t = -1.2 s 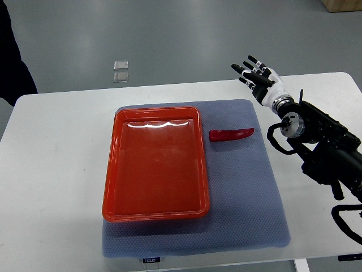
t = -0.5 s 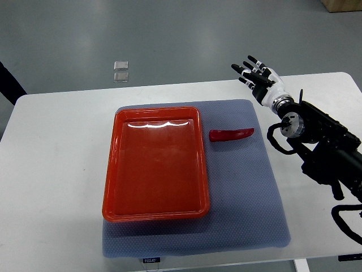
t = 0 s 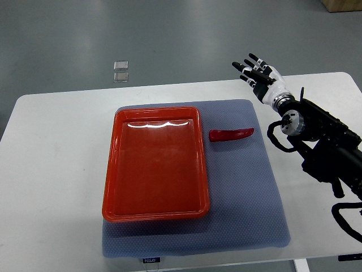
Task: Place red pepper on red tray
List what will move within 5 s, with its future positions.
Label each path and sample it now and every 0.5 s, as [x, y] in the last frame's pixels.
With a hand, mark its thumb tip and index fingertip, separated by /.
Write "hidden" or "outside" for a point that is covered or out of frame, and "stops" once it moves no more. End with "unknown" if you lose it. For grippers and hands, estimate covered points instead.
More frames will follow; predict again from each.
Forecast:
red pepper: [231, 135] [231, 135] [231, 135] [231, 135] [231, 135] [231, 135] [231, 135] [232, 125] [234, 112] [194, 106] [147, 134]
black and white robot hand: [233, 64]/[250, 54] [236, 52]/[252, 39] [240, 54]/[247, 28] [246, 90]/[234, 58] [239, 133]/[214, 107] [236, 145]/[213, 121] [231, 144]/[215, 129] [230, 133]/[218, 120] [230, 120]/[220, 107] [191, 115]/[180, 100] [147, 141]/[134, 128]

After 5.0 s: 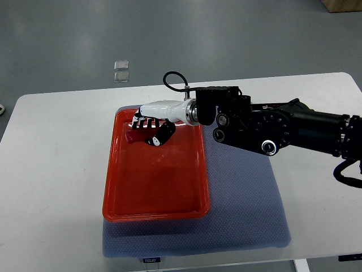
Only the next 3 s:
red pepper: [147, 134] [154, 150] [157, 154] [160, 157] stops
black and white robot hand: [147, 142]/[134, 128] [154, 158]/[142, 144] [157, 159]/[140, 147] [155, 150]/[134, 123] [160, 98]/[153, 64] [191, 58]/[200, 31] [220, 57]/[233, 46]

